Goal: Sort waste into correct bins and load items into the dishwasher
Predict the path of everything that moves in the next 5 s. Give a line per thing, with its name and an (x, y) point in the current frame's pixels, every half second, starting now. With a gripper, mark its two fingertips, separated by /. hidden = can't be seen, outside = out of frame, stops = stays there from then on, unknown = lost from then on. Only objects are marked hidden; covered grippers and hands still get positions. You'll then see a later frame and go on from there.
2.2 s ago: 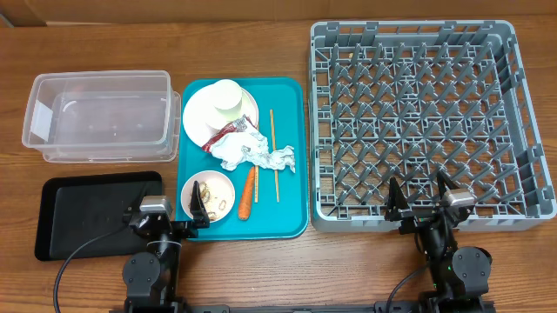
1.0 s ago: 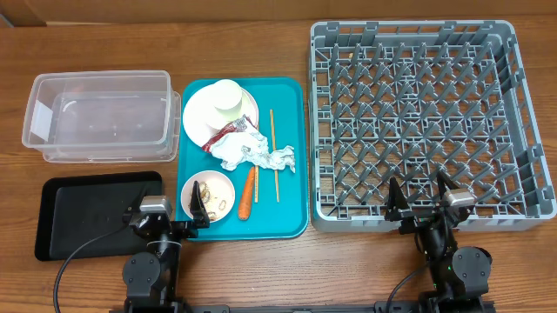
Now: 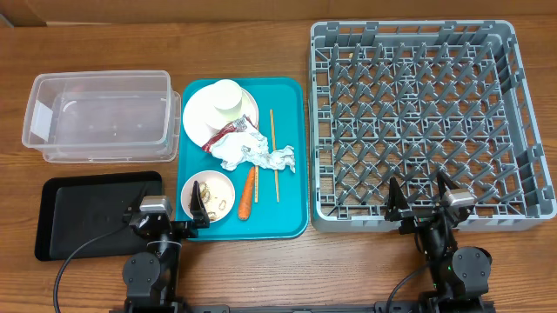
small twisted white napkin: (270, 157) (270, 157) (270, 157) (270, 157) (270, 157) (270, 157) (270, 157) (270, 157) (270, 157) (272, 161) (242, 128)
robot's left gripper: (149, 185)/(195, 182) (149, 185)/(195, 182) (152, 184)/(198, 182) (157, 169)/(210, 185) (187, 140)/(233, 148) (243, 147)/(271, 141) (247, 157)/(269, 149) (250, 167)/(273, 155) (252, 163)/(274, 153) (260, 160)/(261, 160) (260, 120)/(261, 120)

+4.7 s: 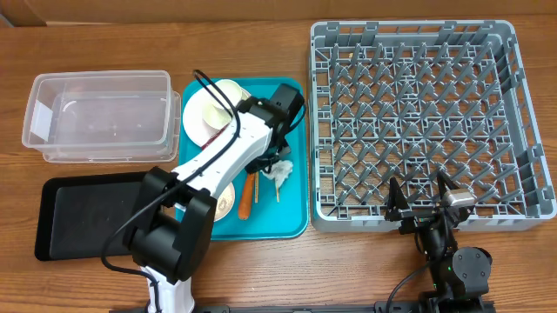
small twisted white napkin: (272, 163) (221, 105) (170, 103) (142, 115) (114, 126) (103, 130) stops
robot's left gripper: (260, 159)/(260, 159) (218, 97)/(218, 97) (117, 97)/(117, 97) (102, 110)/(102, 110) (91, 133)/(94, 129) (89, 96)/(96, 90) (190, 109)/(200, 105) (222, 125)/(238, 126) (212, 142)/(230, 143) (208, 144)/(227, 146) (209, 147)/(225, 148)

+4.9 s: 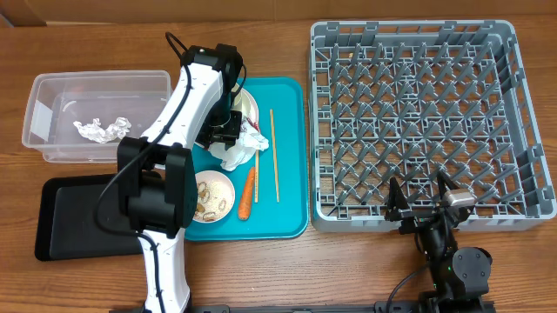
robot's left gripper: (209, 146)/(226, 148) (211, 152)/(226, 153) (217, 145)/(232, 146) (215, 142)/(236, 143) (220, 145)/(241, 147) (238, 150)/(259, 154) (234, 147)/(266, 151) (236, 152)/(268, 153) (241, 149)/(266, 148) (249, 155)/(255, 155) (252, 146)/(252, 146)

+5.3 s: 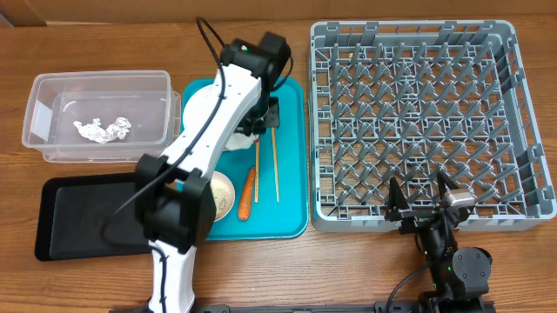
large crumpled white napkin: (238, 133) hidden (106, 103) (128, 114) (138, 118) stops
red snack wrapper: (230, 138) (230, 138) (230, 138) (230, 138) (230, 138) (230, 138) (230, 138) (231, 138) (233, 138) (237, 136) (239, 123)
robot's left gripper: (252, 131)/(252, 131) (206, 96)/(206, 96) (125, 91)/(125, 91) (144, 109)/(145, 109) (134, 119)/(155, 111) (149, 107)/(172, 99) (201, 123)/(229, 126) (209, 127)/(230, 133) (212, 129)/(232, 137) (218, 138)/(227, 142) (221, 143)/(221, 143)

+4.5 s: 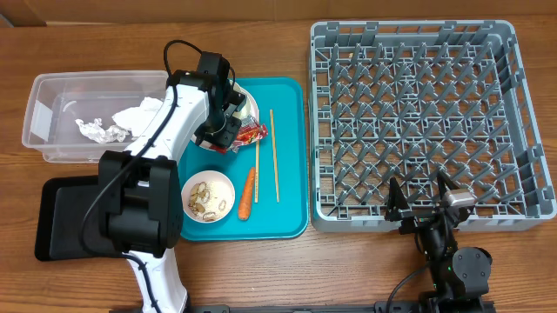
red snack wrapper: (238, 136) (239, 122) (233, 105) (186, 80) (91, 78) (56, 94) (64, 106) (73, 118) (75, 120) (75, 120) hidden
robot's left gripper: (218, 139)/(226, 142) (220, 143)/(221, 143) (216, 117)/(216, 117) (169, 99)/(169, 99) (82, 106)/(82, 106) (58, 122)/(58, 122) (54, 124)/(55, 123) (58, 126)/(60, 124) (90, 118)/(90, 117) (155, 124)/(155, 124) (177, 141)/(177, 141)

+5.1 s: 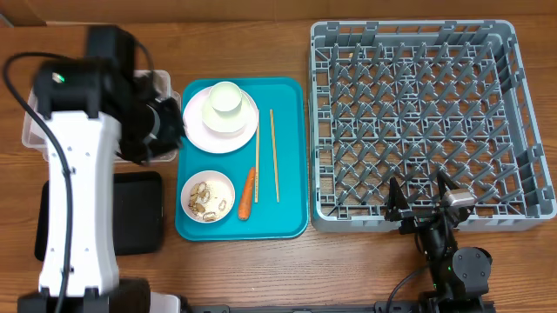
white bowl with peanut shells: (208, 197) (208, 197) (208, 197) (208, 197) (208, 197) (208, 197) (208, 197) (208, 197) (208, 197) (207, 196) (205, 185)
robot's left gripper: (183, 148)/(184, 148) (232, 173)/(232, 173) (225, 178)/(238, 173) (224, 178)/(234, 175) (222, 180)/(236, 175) (223, 185)/(237, 180) (223, 189)/(236, 183) (226, 189)/(234, 186) (225, 190)/(235, 186) (229, 190)/(229, 189) (229, 182)/(229, 182)

